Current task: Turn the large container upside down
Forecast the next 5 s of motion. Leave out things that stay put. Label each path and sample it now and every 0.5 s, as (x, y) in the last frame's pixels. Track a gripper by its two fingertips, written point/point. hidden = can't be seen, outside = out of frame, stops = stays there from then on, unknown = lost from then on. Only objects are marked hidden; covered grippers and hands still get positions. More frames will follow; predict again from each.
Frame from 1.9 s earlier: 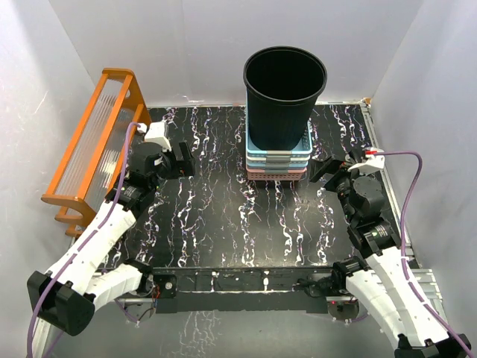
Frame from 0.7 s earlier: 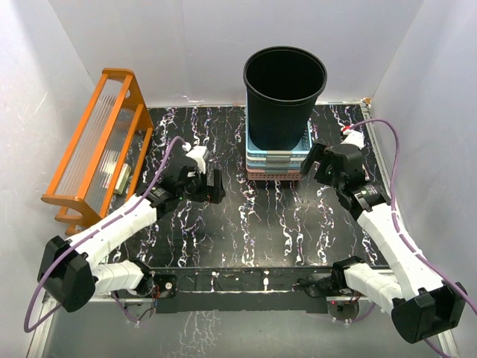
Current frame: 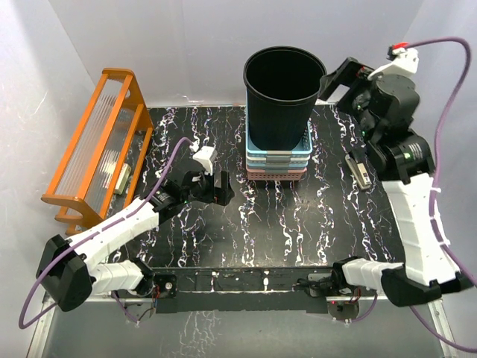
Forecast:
large black bin: (283, 97) (283, 97) (283, 97) (281, 91) (287, 52) (251, 130) (230, 189) (234, 195) stops
robot's left gripper: (209, 187)/(233, 193) (205, 183)/(230, 188) (202, 186)/(228, 190) (197, 188)/(222, 192) (191, 169)/(219, 171) (139, 186)/(170, 174) (131, 169)/(164, 156) (141, 158)/(174, 148) (143, 164)/(167, 151) (149, 168)/(172, 154) (150, 168)/(173, 155)
robot's right gripper: (322, 78)/(354, 90) (302, 73)/(329, 86) (310, 84)/(326, 92) (318, 80)/(321, 81) (333, 45)/(336, 46) (285, 98)/(286, 97) (252, 155)/(255, 154) (259, 165)/(278, 163) (249, 163)/(271, 148) (209, 236)/(224, 208) (217, 229)/(221, 223)

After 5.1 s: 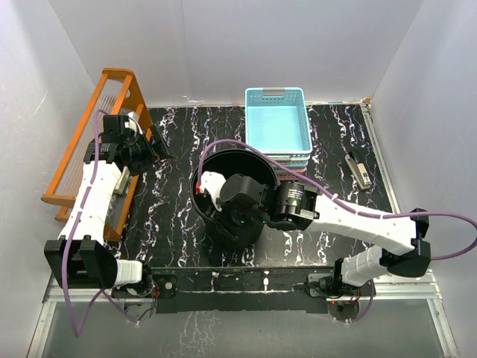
large black bin: (235, 197) (241, 201) (215, 216) (216, 214) (215, 213) (215, 217) (215, 216) (218, 207) (214, 186) (220, 172) (215, 168)
robot's left gripper: (151, 168)/(174, 155) (154, 169)/(176, 156) (146, 150)/(170, 137) (155, 163)/(177, 152) (162, 183)/(183, 171) (165, 200)/(185, 187) (169, 201)/(188, 187) (176, 189)/(190, 178) (171, 159)/(184, 151) (180, 148)/(189, 141) (185, 151)/(193, 146)
robot's right gripper: (219, 230)/(222, 224) (216, 218)/(218, 216) (220, 206)/(222, 205) (240, 198)/(242, 199) (246, 196)/(260, 202) (249, 205)/(264, 207) (253, 205)/(262, 206) (256, 202)/(260, 203) (244, 212)/(248, 213) (236, 224)/(239, 224) (214, 217)/(215, 217)

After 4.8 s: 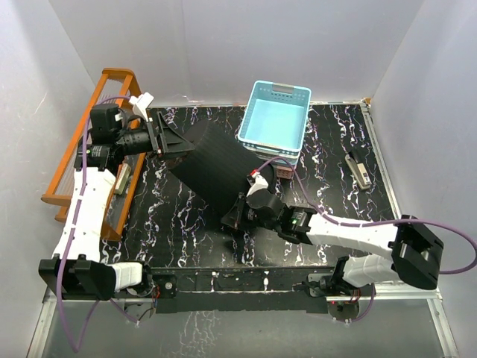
large black bin: (218, 167) (210, 169) (215, 169) (212, 167) (195, 157) (188, 153) (188, 153) (188, 153) (187, 150) (186, 134) (184, 119)
robot's left gripper: (186, 152)/(194, 147) (186, 152)/(194, 147) (188, 151)/(195, 146) (188, 149)/(198, 145) (189, 150)/(204, 149) (176, 150)/(196, 147) (199, 158)/(223, 157) (195, 167)/(220, 170) (190, 170)/(217, 172) (199, 155)/(224, 158) (200, 151)/(224, 152)
robot's right gripper: (222, 220)/(223, 220) (212, 222)/(214, 221) (225, 223)/(238, 221) (242, 214)/(257, 211) (207, 197)/(222, 193) (208, 185)/(230, 177) (288, 132)/(315, 135) (282, 131)/(309, 133) stops

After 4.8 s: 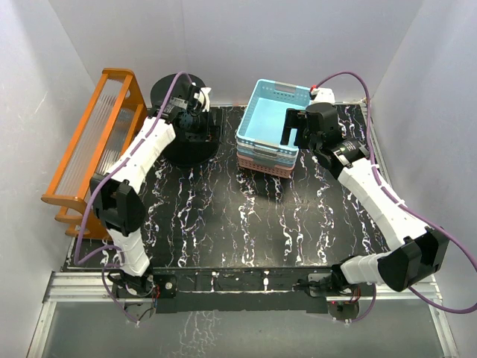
light blue basket: (274, 119) (275, 120) (275, 120) (275, 120) (275, 120) (283, 124) (289, 126) (301, 122) (315, 104) (289, 107) (242, 168)
white basket: (273, 125) (273, 126) (274, 126) (274, 126) (274, 126) (282, 130) (288, 132) (297, 130) (312, 126) stops
light blue basket: (272, 131) (272, 132) (273, 132) (273, 132) (273, 132) (282, 136) (288, 138) (295, 136) (310, 132) stops
pink basket: (271, 139) (272, 140) (272, 140) (272, 140) (272, 140) (281, 143) (287, 145) (294, 143) (309, 139) stops
robot's left gripper: (200, 142)/(224, 143) (190, 170)/(216, 172) (185, 182)/(211, 182) (185, 178)/(211, 178) (180, 178)/(207, 177) (180, 178)/(207, 177) (178, 184)/(204, 183) (179, 186)/(206, 185) (179, 187)/(205, 186) (159, 177)/(189, 176) (123, 169)/(158, 163)
robot's right gripper: (285, 133)/(312, 135) (263, 131)/(287, 134) (264, 142)/(290, 145) (285, 127)/(313, 132) (273, 130)/(300, 134) (275, 118)/(302, 122) (257, 132)/(271, 131) (270, 134)/(272, 133) (290, 109)/(292, 109) (268, 101)/(270, 101) (234, 175)/(236, 174)

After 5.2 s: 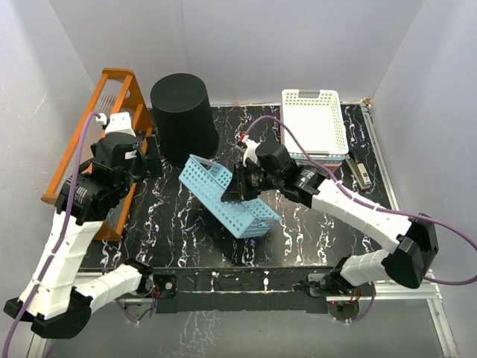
light blue basket: (228, 197) (201, 202) (210, 211) (219, 211) (233, 210) (238, 204) (216, 207) (205, 208) (172, 212) stops
robot's left gripper: (121, 165)/(156, 160) (130, 161)/(164, 157) (137, 161)/(170, 158) (144, 163)/(176, 160) (148, 162)/(180, 160) (151, 162)/(183, 161) (155, 164)/(186, 164) (156, 165)/(187, 164) (160, 167)/(190, 166) (208, 189)/(233, 193) (213, 203)/(239, 207)
robot's right gripper: (222, 197)/(223, 197) (202, 202)/(202, 202) (215, 202)/(216, 203) (227, 175)/(237, 187) (249, 182)/(272, 185) (262, 202)/(286, 202) (228, 218)/(248, 215) (222, 200)/(241, 201) (197, 196)/(217, 195) (271, 108)/(298, 111) (280, 129)/(288, 129)

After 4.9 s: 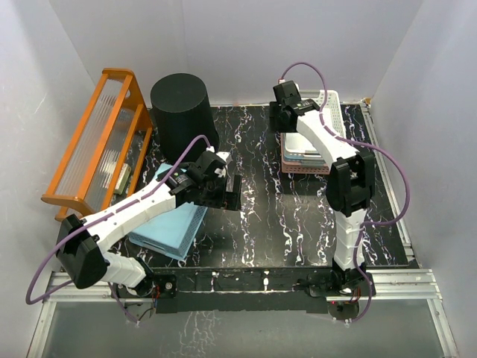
white basket: (313, 125) (316, 124) (319, 123) (317, 113) (315, 101) (277, 113) (251, 176) (255, 201) (249, 209) (252, 210) (254, 210)
robot's left gripper: (213, 203)/(240, 207) (214, 203)/(240, 206) (215, 203)/(241, 207) (216, 202)/(242, 206) (217, 201)/(243, 205) (183, 175)/(212, 175) (169, 170)/(198, 166) (173, 173)/(202, 168) (175, 174)/(203, 169) (179, 175)/(207, 171) (190, 178)/(217, 178)
robot's right gripper: (276, 131)/(290, 130) (289, 124)/(293, 124) (291, 123)/(296, 123) (292, 125)/(294, 125) (301, 94)/(303, 94) (281, 111)/(282, 111) (260, 166)/(260, 166) (263, 192)/(263, 193) (274, 197)/(276, 208) (285, 165)/(305, 177) (285, 131)/(309, 136)

